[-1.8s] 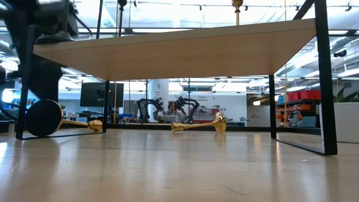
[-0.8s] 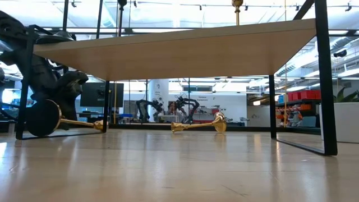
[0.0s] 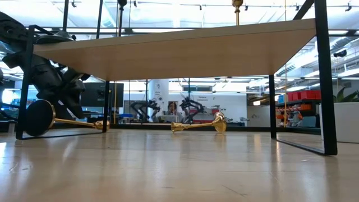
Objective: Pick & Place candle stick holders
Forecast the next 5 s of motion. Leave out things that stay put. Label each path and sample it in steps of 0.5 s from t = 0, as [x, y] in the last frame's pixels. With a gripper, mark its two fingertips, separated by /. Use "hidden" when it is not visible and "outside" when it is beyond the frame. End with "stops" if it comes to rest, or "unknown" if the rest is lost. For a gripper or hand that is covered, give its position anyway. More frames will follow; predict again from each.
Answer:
gold candlestick holder: [64, 121] [62, 121] [57, 121] [57, 115] [57, 111] hidden hidden hidden hidden hidden hidden
robot's left gripper: [77, 124]/[83, 118] [73, 128]/[80, 123] [76, 130]/[79, 128] [78, 128]/[78, 128] [70, 107]/[70, 107] [73, 30]/[73, 30] outside outside outside outside outside

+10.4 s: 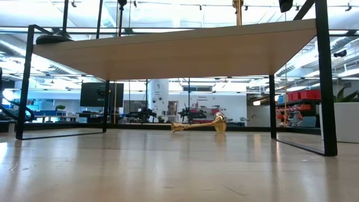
robot's right gripper: outside outside outside [281, 13]/[283, 20] [281, 36]/[284, 40] [264, 50]/[268, 52] [242, 86]/[245, 86] [215, 91]/[217, 90] [208, 100]/[208, 99] [205, 114]/[205, 112] [203, 124]/[202, 122]

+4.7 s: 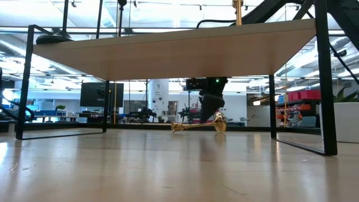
gold candlestick holder: [200, 125] [201, 125] [200, 125] [201, 125] [201, 121] [201, 114] [200, 108] hidden hidden hidden hidden
robot's right gripper: [203, 119]/[203, 117] [201, 123]/[201, 121] [198, 123]/[198, 121] [195, 130]/[195, 128] [195, 131]/[196, 129] [196, 130]/[196, 130] [197, 128]/[197, 128] [191, 72]/[191, 72] [204, 2]/[204, 2] outside outside

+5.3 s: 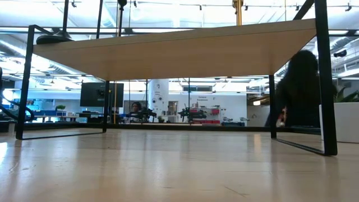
gold candlestick holder: hidden hidden hidden hidden [260, 4] [252, 8] [255, 12] [257, 13] [256, 13] [253, 14] [250, 14]

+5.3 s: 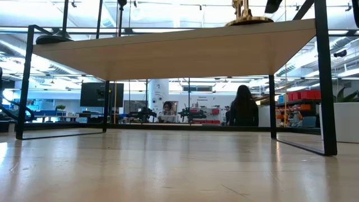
robot's left gripper: outside outside outside outside outside outside outside outside outside [80, 4]/outside [86, 22]/[79, 13]
robot's right gripper: outside outside outside outside outside outside outside outside outside outside/[305, 3] outside/[308, 7]

